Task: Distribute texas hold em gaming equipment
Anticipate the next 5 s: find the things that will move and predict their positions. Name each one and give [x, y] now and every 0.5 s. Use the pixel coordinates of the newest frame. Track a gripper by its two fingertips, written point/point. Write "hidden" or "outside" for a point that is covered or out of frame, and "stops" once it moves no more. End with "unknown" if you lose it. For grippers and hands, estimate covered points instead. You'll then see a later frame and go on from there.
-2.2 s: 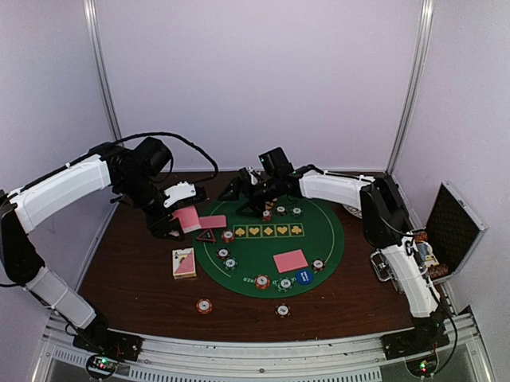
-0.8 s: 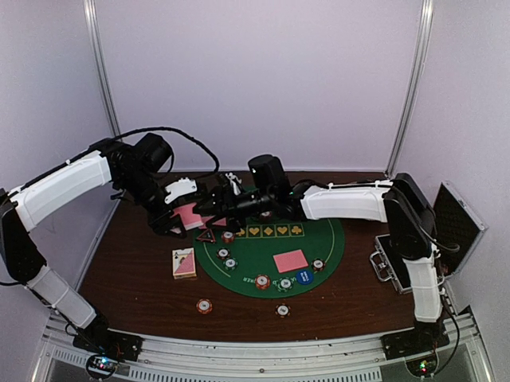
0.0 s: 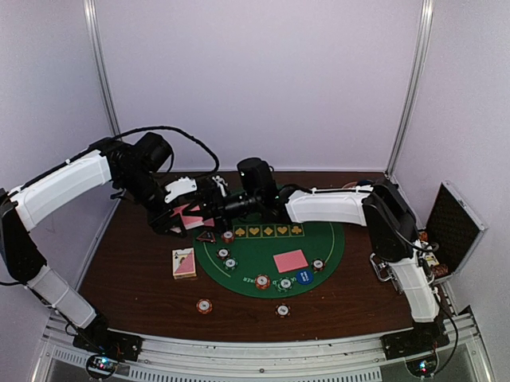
red-backed playing card: [188, 214] [193, 213] [199, 212] [216, 198] [250, 177] [270, 186] [271, 191] [273, 195] [274, 196] [274, 196] hidden
robot's right gripper: [185, 214]/[193, 226] [199, 212]/[204, 220] [204, 209]/[208, 217] [216, 206]/[216, 207] [261, 171]/[261, 171] [276, 187]/[276, 187] [278, 188]/[280, 190] [274, 187]/[286, 197] [275, 165]/[293, 177] [251, 206]/[276, 212] [244, 221]/[273, 230]

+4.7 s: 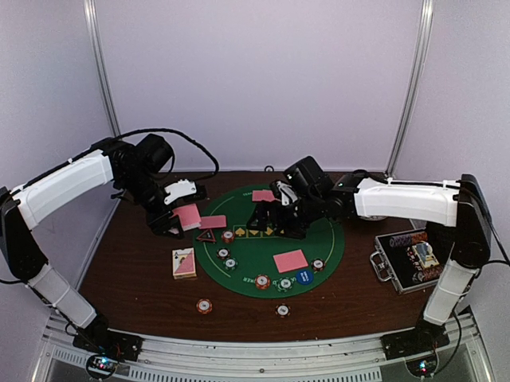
robot's right gripper: [247, 226]/[275, 233] [240, 213]/[267, 224] [210, 218]/[229, 228] [195, 212]/[211, 223] [184, 211]/[198, 224] [185, 214]/[197, 226] [188, 217]/[199, 226] [192, 219]/[199, 226] [196, 220]/[204, 227] [199, 224]/[204, 230] [200, 225]/[202, 228]

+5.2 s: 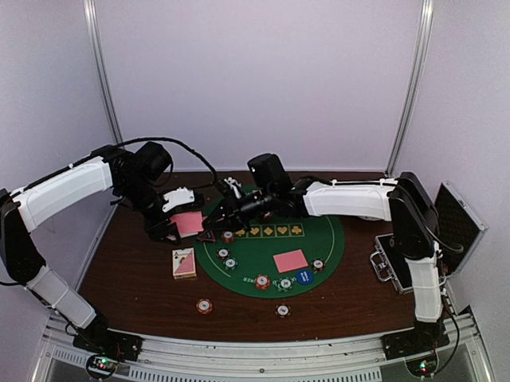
red-backed playing card: [187, 223] [187, 221] [187, 221] [193, 219] [200, 218] [216, 222] [248, 236] [280, 251] [288, 261] stops
robot's right gripper: [204, 225]/[205, 226] [203, 220]/[209, 227] [197, 219]/[201, 225] [201, 224]/[201, 225] [211, 227]/[211, 227] [225, 219]/[225, 219] [269, 220]/[269, 220] [296, 246]/[296, 246] [303, 245]/[311, 247] [284, 238]/[290, 238] [280, 251]/[284, 250]

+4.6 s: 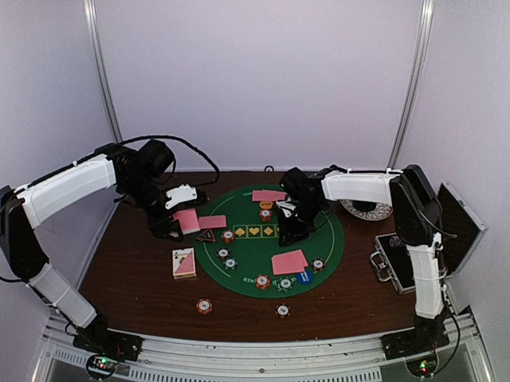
robot's right gripper: [281, 245]/[286, 244] [281, 251]/[284, 250] [286, 257]/[289, 256] [276, 247]/[291, 245] [217, 211]/[234, 223] [194, 208]/[206, 225] [183, 211]/[194, 229] [186, 214]/[195, 230] [197, 211]/[204, 225] [190, 216]/[198, 231] [187, 218]/[194, 231]

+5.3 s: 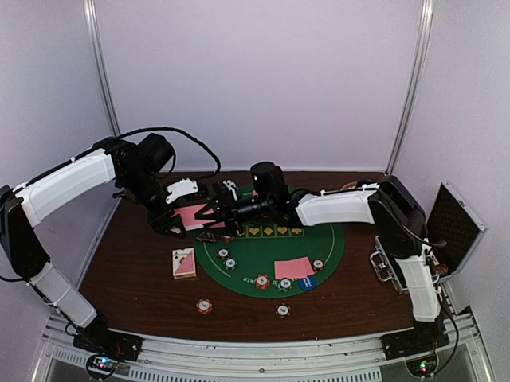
red-backed ace card: [194, 215] [198, 214] [205, 210] [226, 208] [251, 207] [239, 209] [236, 218] [244, 227] [249, 231] stops
robot's left gripper: [181, 219]/[185, 236] [181, 219]/[185, 236] [181, 219]/[184, 236] [180, 221]/[183, 238] [174, 223]/[178, 240] [173, 222]/[177, 239] [172, 221]/[176, 239] [172, 222]/[176, 239] [171, 221]/[175, 239] stops
robot's right gripper: [197, 217]/[203, 229] [201, 214]/[206, 224] [209, 216]/[210, 218] [243, 199]/[243, 199] [260, 209]/[260, 209] [255, 208]/[255, 208] [253, 217]/[253, 217] [256, 237]/[256, 225] [255, 242]/[260, 213] [253, 203]/[275, 178] [259, 174]/[290, 166]

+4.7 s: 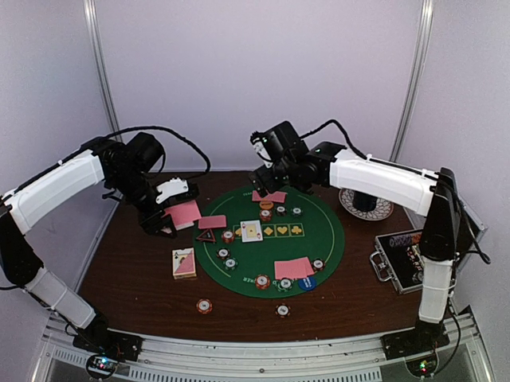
robot's right gripper: [257, 180]/[286, 163] [242, 179]/[271, 179] [215, 197]/[236, 211] [199, 200]/[216, 218] [187, 210]/[203, 229] [178, 206]/[191, 226] [185, 210]/[194, 225] [192, 207]/[198, 216] [198, 212]/[200, 215] [197, 208]/[199, 212] [197, 209]/[197, 209]

